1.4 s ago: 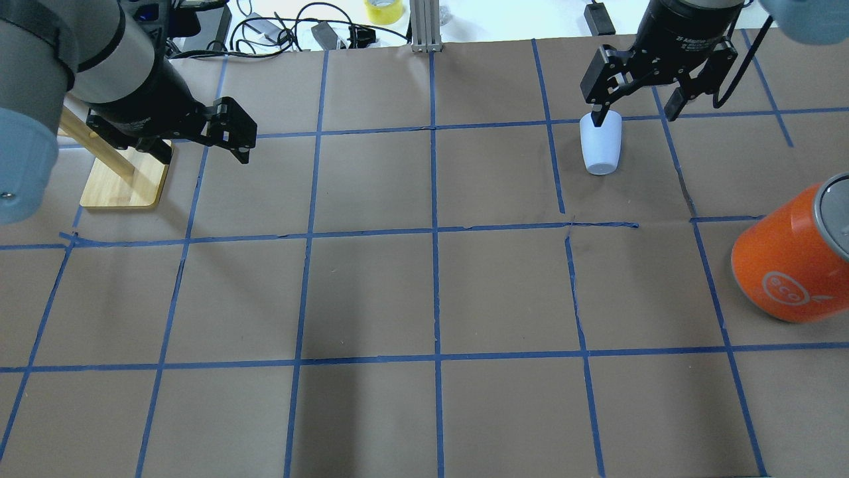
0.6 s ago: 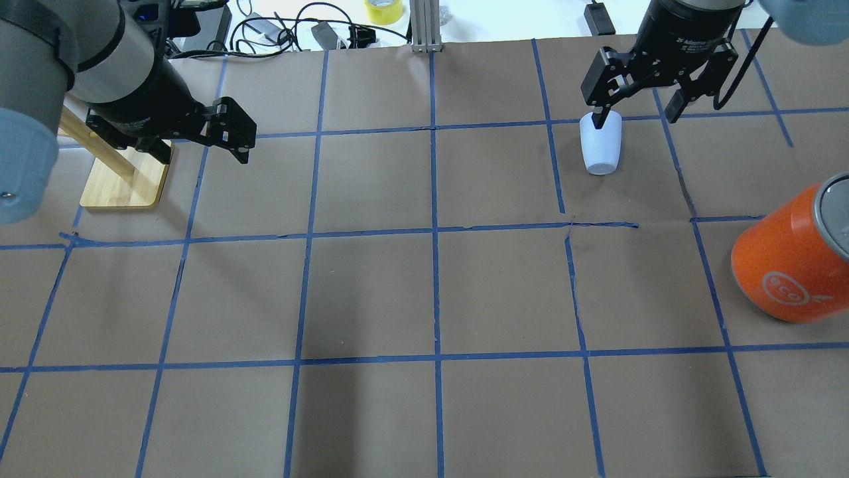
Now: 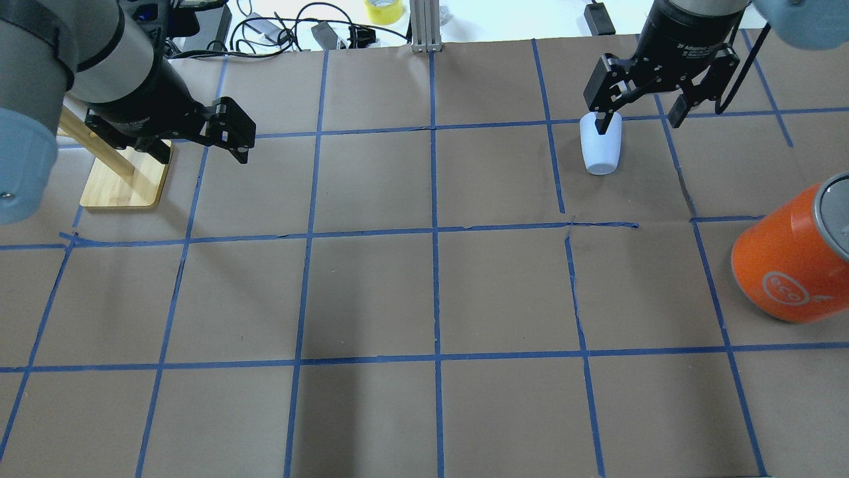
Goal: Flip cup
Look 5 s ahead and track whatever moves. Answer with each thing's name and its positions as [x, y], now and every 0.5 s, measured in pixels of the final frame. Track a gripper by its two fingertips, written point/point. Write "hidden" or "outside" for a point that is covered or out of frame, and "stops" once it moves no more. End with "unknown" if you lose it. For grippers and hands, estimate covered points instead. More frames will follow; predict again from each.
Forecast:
pale blue cup: [601, 143] [601, 143] [601, 143] [601, 143] [601, 143] [602, 146] [579, 149] [510, 152] [441, 154] [396, 173] [388, 195]
robot's right gripper: [601, 129]/[669, 124] [600, 139]/[666, 133] [591, 125]/[653, 120] [584, 135]/[635, 133] [591, 144]/[638, 145] [584, 148]/[628, 151] [584, 145]/[619, 148] [536, 127]/[573, 125] [426, 160]/[458, 139] [395, 195]/[405, 160] [394, 212]/[391, 177]

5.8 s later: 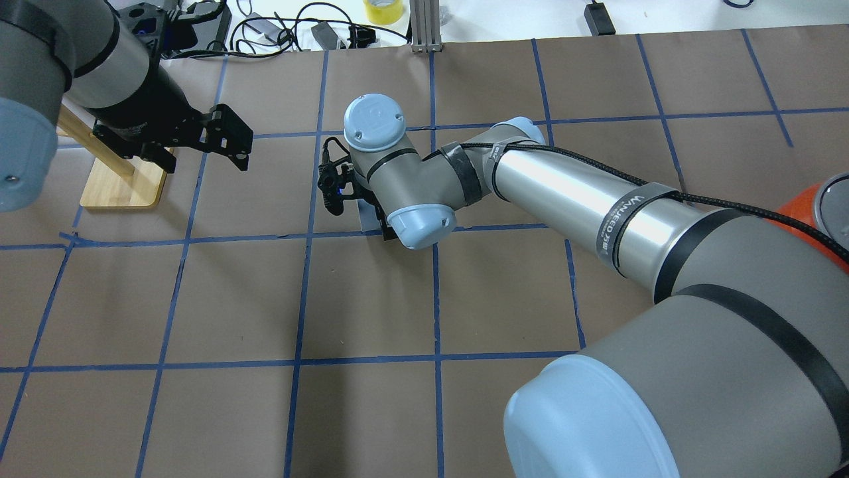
pale blue cup: [385, 212] [385, 212] [385, 212] [385, 212] [385, 212] [385, 212] [386, 209] [387, 203] [344, 161] [286, 142] [251, 145]
robot's left gripper: [176, 167]/[242, 164] [180, 160]/[243, 155] [194, 153]/[244, 139] [253, 176]/[286, 157] [307, 201]/[328, 179] [348, 209]/[363, 185] [377, 205]/[386, 185] [385, 193]/[386, 191] [353, 141]/[354, 139] [276, 130]/[278, 130] [255, 148]/[257, 148]
robot's right gripper: [389, 229]/[382, 195] [388, 230]/[381, 191] [386, 219]/[382, 176] [441, 178]/[461, 137] [555, 133]/[603, 110] [586, 117]/[648, 105] [582, 117]/[644, 107] [588, 114]/[652, 103] [589, 119]/[654, 108] [590, 125]/[654, 114] [591, 126]/[655, 114]

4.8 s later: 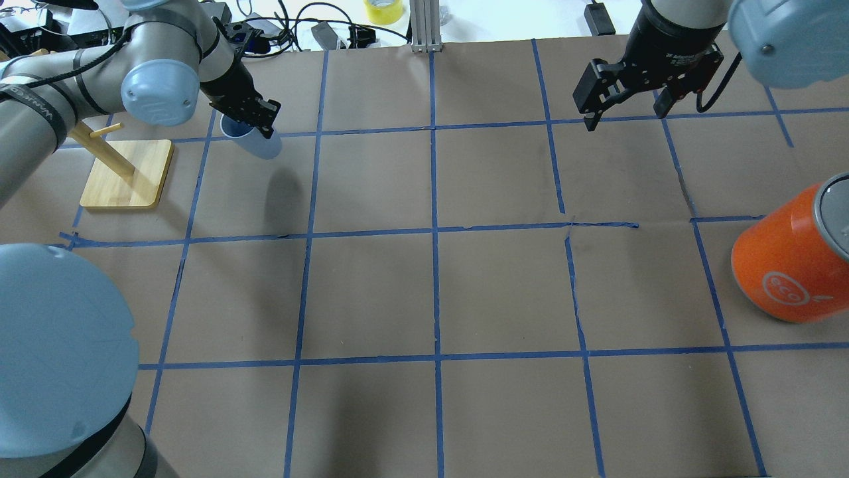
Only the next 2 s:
pale blue cup: [252, 137] [249, 154] stops
robot's left gripper: [255, 140]/[257, 141] [250, 151]/[262, 155] [246, 129]/[285, 144] [222, 116]/[279, 128] [186, 133]/[256, 137]

